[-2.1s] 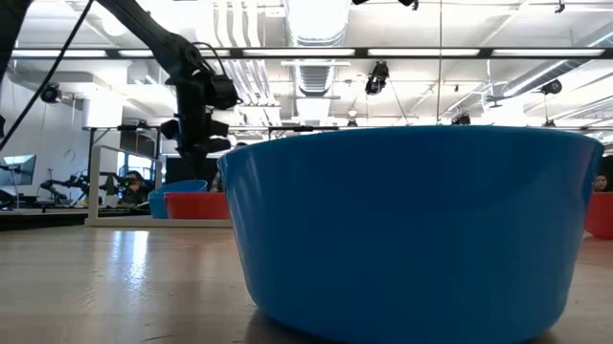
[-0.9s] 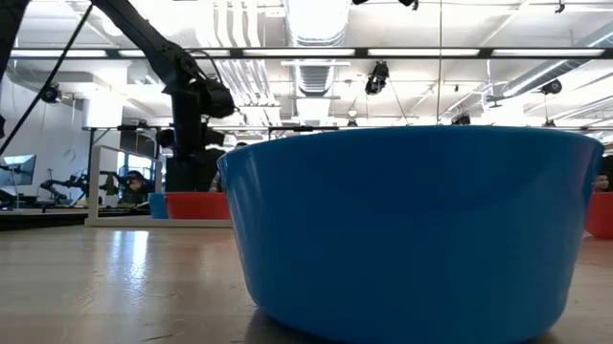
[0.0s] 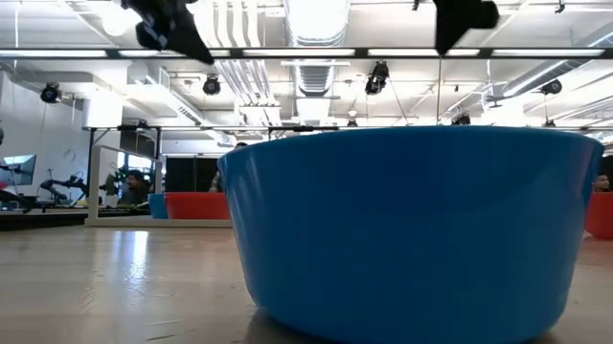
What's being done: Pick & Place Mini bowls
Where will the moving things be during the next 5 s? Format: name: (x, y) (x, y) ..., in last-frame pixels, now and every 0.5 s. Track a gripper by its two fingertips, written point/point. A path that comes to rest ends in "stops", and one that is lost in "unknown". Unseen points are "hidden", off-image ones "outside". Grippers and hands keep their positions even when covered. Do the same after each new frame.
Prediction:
red mini bowl: (609, 215) (609, 215) (609, 215) (609, 215) (609, 215) (544, 195) (436, 162) (351, 150) hidden hidden hidden
robot's left gripper: (211, 62)/(211, 62) (213, 29)/(213, 29) stops
robot's right gripper: (435, 52)/(438, 55) (509, 104)/(513, 106) (576, 154)/(584, 155) (583, 187)/(600, 189) (590, 225)/(607, 226) (575, 226)/(576, 226) (430, 152)/(430, 152) (351, 159)/(351, 159) (319, 191)/(319, 191) (330, 204)/(330, 204) (332, 202)/(327, 205)

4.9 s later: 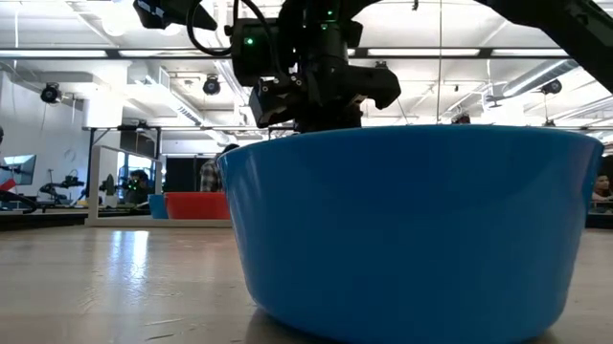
robot's left gripper: (214, 27)/(214, 27) (213, 29)/(213, 29) (210, 45)/(210, 45) (231, 62)/(231, 61) (252, 112)/(255, 106) (263, 156)/(271, 150) (266, 189)/(275, 184) (268, 204)/(277, 199) (268, 214)/(274, 212) (256, 154)/(256, 154) (192, 116)/(192, 116)
robot's right gripper: (331, 203)/(329, 204) (328, 186)/(320, 191) (332, 80)/(327, 87) (356, 3)/(353, 10) outside outside stops

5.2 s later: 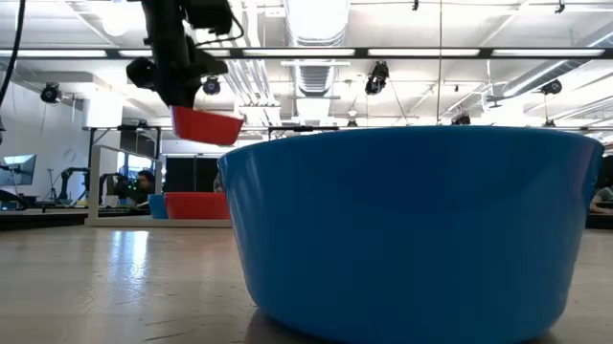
red mini bowl: (207, 126) (206, 153) (204, 176) (202, 184) (201, 189) (201, 189) (201, 189) (201, 189) (202, 194) (203, 199) (204, 203)
robot's left gripper: (186, 123)/(186, 123) (185, 149)/(185, 149) (186, 165)/(186, 165) (184, 164)/(188, 166) (186, 148)/(193, 149) (191, 156)/(191, 156) (189, 170)/(189, 170) (195, 159)/(195, 159) (177, 167)/(177, 167) (180, 164)/(180, 164) (193, 104)/(193, 104)

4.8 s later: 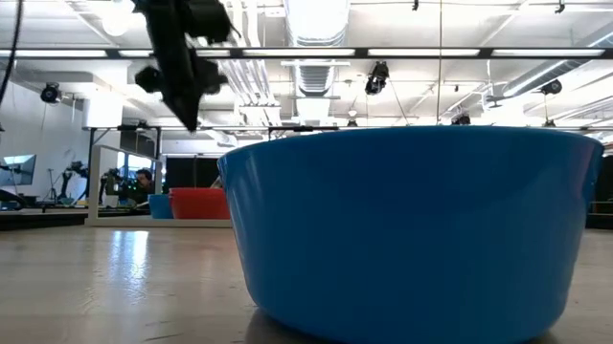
blue mini bowl: (409, 231) (409, 231) (409, 231) (409, 231) (409, 231) (409, 231) (409, 231) (427, 196) (456, 179) (450, 210) (395, 153)
robot's left gripper: (192, 129)/(192, 129) (198, 64)/(198, 64) (189, 30)/(189, 30) (172, 5)/(172, 5) (155, 39)/(155, 39) outside outside stops
robot's right gripper: outside outside outside outside outside outside (405, 32)/(396, 63) (416, 180)/(404, 201) (431, 195)/(419, 213) (410, 232)/(402, 244) (367, 211)/(367, 211)

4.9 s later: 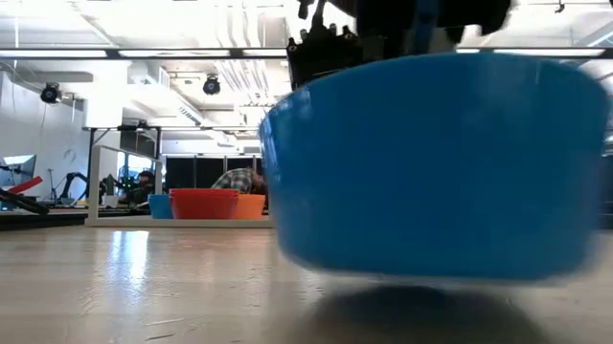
blue mini bowl: (436, 166) (296, 138) (271, 166) (272, 187) (272, 208) (271, 216) (271, 216) (271, 216) (271, 216) (271, 216) (259, 185)
robot's left gripper: outside outside outside outside outside outside (146, 4)/outside (186, 82)/(190, 75) (217, 120)/(226, 113) (222, 168)/(233, 164) (226, 197)/(237, 194)
robot's right gripper: (389, 234)/(389, 234) (292, 169)/(292, 169) (291, 187)/(291, 187) (294, 207)/(294, 207) (290, 204)/(297, 209) (293, 130)/(299, 137) outside outside outside stops

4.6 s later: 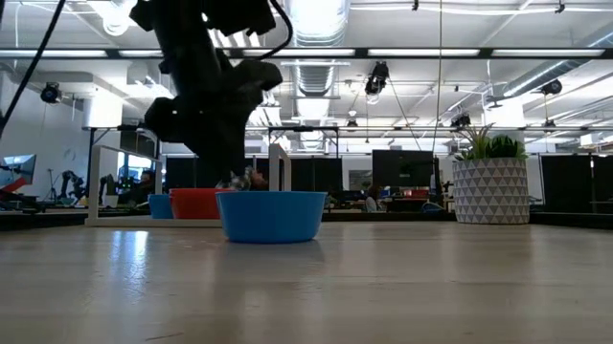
blue mini bowl: (271, 216) (256, 178) (241, 140) (226, 101) (205, 121) (190, 148) (188, 169) (182, 178) (180, 187) (179, 193) (177, 199)
robot's left gripper: (225, 174)/(236, 169) (226, 201)/(237, 199) (227, 196)/(227, 196) (202, 109)/(202, 109) (181, 114)/(181, 114) (167, 141)/(167, 141) (182, 157)/(182, 157) (180, 170)/(180, 170) (177, 169)/(178, 170) (186, 163)/(187, 164) (181, 180)/(183, 181)

